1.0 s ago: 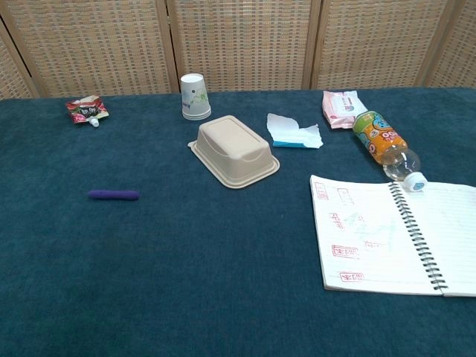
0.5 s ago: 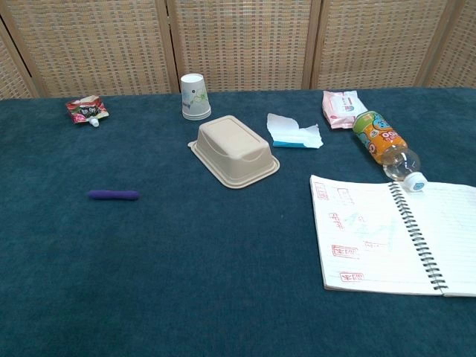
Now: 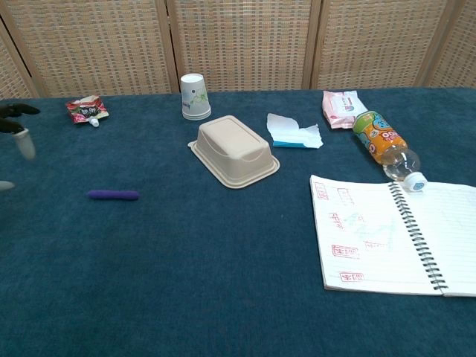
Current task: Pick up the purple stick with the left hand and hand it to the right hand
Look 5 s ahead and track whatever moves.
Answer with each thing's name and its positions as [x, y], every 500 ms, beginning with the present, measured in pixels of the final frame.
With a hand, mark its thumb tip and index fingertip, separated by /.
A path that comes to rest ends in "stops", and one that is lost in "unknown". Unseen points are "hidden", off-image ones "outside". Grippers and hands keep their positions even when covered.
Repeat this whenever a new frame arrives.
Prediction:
purple clay stick: [114, 195] [114, 195] [114, 195] [114, 195] [113, 195] [108, 192] [122, 154] [203, 114] [300, 101] [346, 107] [339, 113]
left robot hand: [13, 185]/[31, 158] [78, 186]/[88, 176] [89, 192]/[98, 182] [98, 200]/[105, 190] [99, 200]/[105, 191] [94, 195]/[99, 187] [111, 167]/[115, 157] [190, 135]/[195, 124] [282, 126]/[285, 114] [326, 128]/[328, 118] [320, 131]/[325, 122]
right robot hand: outside outside outside outside outside outside outside outside [462, 110]/[427, 60] [432, 104]/[406, 66] [397, 109]/[375, 78]

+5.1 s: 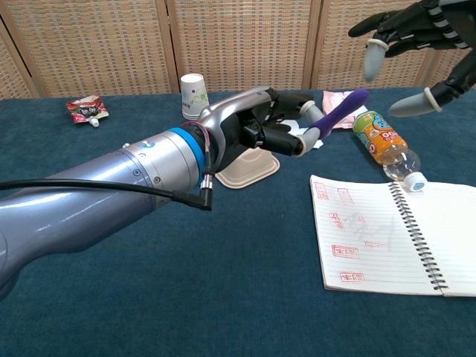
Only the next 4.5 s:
purple clay stick: [337, 115] [335, 121] [335, 121] [334, 124] [332, 124] [332, 124] [328, 115] [332, 98] [379, 86] [403, 119]
left robot hand: [318, 132]/[324, 123] [317, 135]/[322, 127] [319, 136]/[324, 128] [320, 139]/[325, 132] [321, 141]/[325, 133] [321, 141]/[325, 133] [310, 135]/[317, 132] [267, 114]/[277, 118] [123, 66]/[132, 71] [0, 60]/[8, 63]
right robot hand: [390, 111]/[369, 80] [368, 112]/[352, 86] [352, 115]/[339, 94] [345, 115]/[336, 96] [339, 115]/[334, 99] [338, 113]/[333, 101] [342, 103]/[338, 92] [361, 82]/[358, 73] [420, 61]/[416, 55] [439, 90]/[434, 87]

